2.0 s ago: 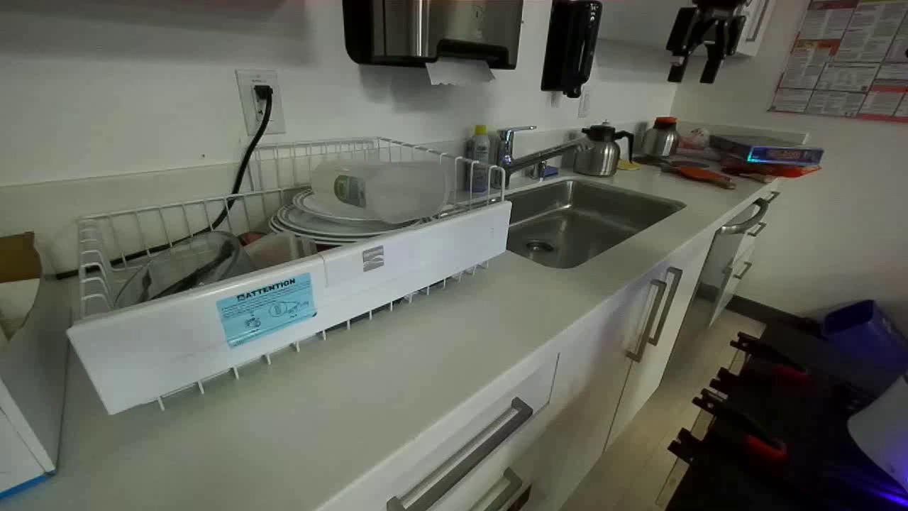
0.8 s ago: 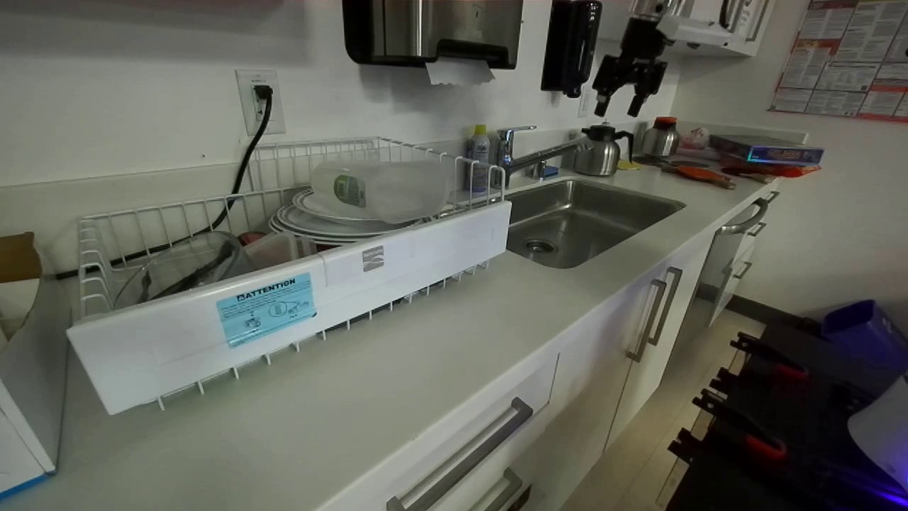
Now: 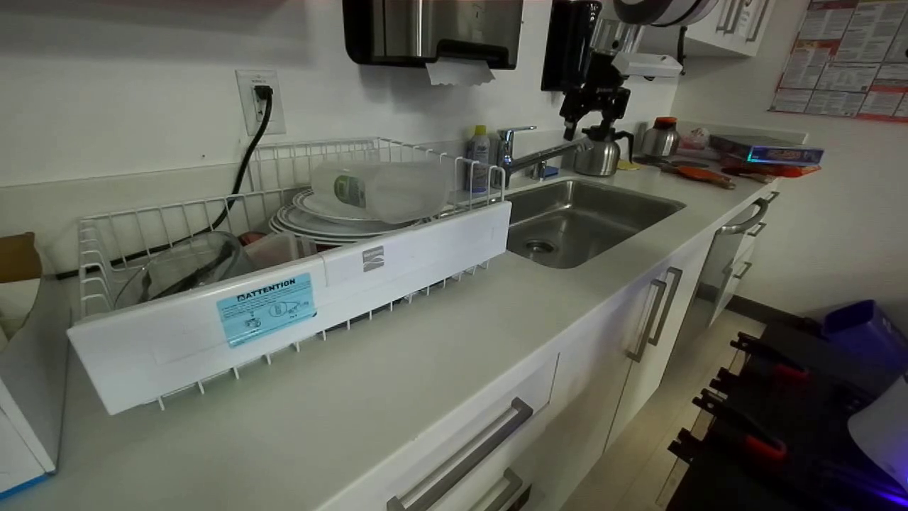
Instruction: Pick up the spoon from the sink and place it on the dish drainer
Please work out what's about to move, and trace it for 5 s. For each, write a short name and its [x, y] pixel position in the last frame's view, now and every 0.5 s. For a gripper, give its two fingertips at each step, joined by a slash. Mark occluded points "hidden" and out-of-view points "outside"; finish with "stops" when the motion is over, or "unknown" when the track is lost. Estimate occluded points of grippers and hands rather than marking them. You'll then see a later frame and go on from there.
gripper: [599, 137]/[569, 139] [572, 165]/[542, 165] [549, 202]/[519, 201] [542, 226]/[511, 224] [535, 238]/[505, 236] [533, 247]/[503, 245] [530, 254]/[503, 253] [520, 258]/[508, 258] [514, 257]/[511, 257] [521, 235]/[518, 235] [535, 204]/[533, 205]

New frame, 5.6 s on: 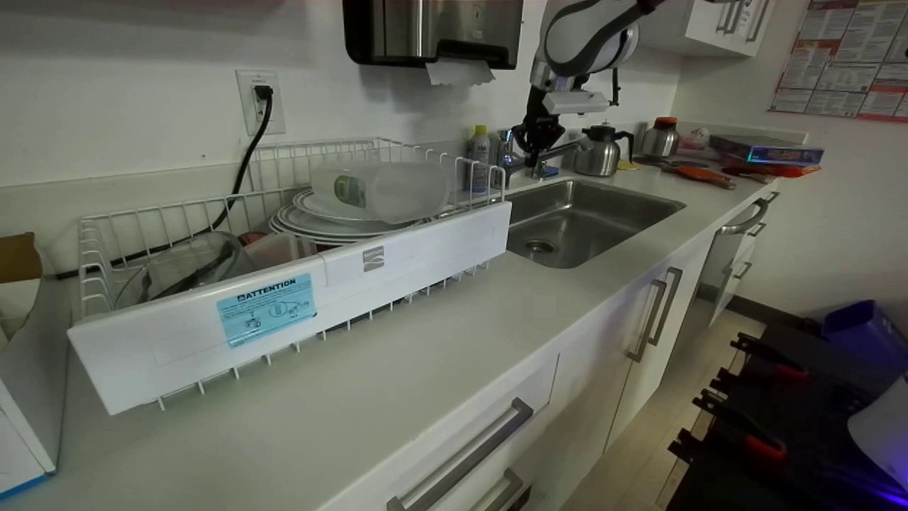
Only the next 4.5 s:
metal spoon: [532, 165] [522, 139] [508, 127] [501, 131] [471, 137] [457, 149] [457, 165] [441, 196] hidden hidden
gripper: [532, 165]/[529, 166] [525, 136]/[522, 136] [508, 129]/[507, 129] [501, 129]/[500, 130] [453, 125]/[453, 125] [466, 153]/[467, 154] [464, 159]/[465, 160] [440, 205]/[442, 207] [417, 197]/[429, 209] [405, 128]/[432, 155]

